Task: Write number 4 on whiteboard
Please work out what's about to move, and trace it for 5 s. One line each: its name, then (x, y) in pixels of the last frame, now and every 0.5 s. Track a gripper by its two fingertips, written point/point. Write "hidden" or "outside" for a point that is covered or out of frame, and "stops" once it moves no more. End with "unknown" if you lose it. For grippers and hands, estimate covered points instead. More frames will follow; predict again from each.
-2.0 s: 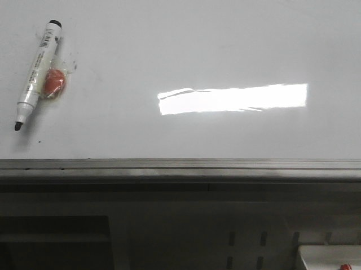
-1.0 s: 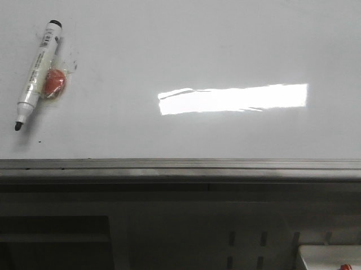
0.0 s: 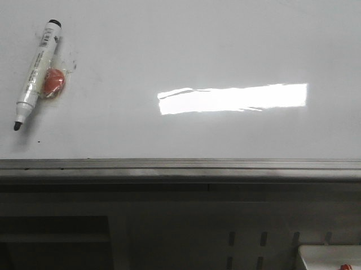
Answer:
white marker with taped red magnet: (39, 76) (39, 76) (39, 76) (39, 76) (45, 76) (74, 61) (107, 50) (129, 44) (126, 25) (131, 7) (144, 10)
robot's left gripper: outside outside outside (15, 41)/(42, 44) (52, 79)/(78, 79) (70, 89)/(77, 91) (121, 43)/(125, 53) (131, 48)/(134, 60) (122, 32)/(131, 58) outside outside
robot's right gripper: outside outside outside outside outside outside outside (136, 2)/(173, 9) (151, 10)/(163, 11) outside outside

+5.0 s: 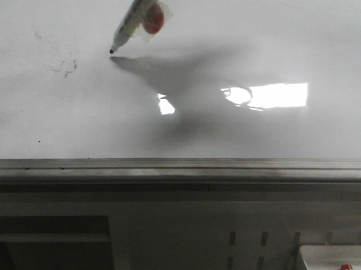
white marker with taped red magnet: (144, 10) (129, 60) (183, 50) (171, 22) (163, 83) (102, 58) (91, 65) (80, 59) (24, 64) (16, 79) (20, 88)
robot's left gripper: outside outside outside outside outside (63, 28)/(83, 55) (92, 64)/(106, 85) (88, 84)/(93, 91) (20, 103)/(29, 100) (35, 112)/(43, 109) (32, 114)/(51, 106)
robot's right gripper: outside (144, 40)/(153, 39) (215, 31)/(223, 31) outside (177, 71)/(186, 70) (118, 23)/(130, 23) (101, 25)/(114, 25) (81, 9)/(120, 11) outside outside outside

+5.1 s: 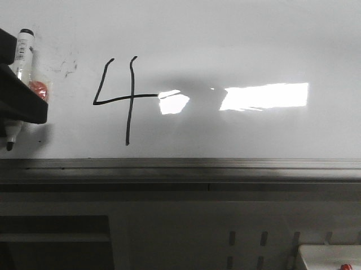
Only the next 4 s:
robot's left gripper: (27, 112)/(54, 101) outside outside stops

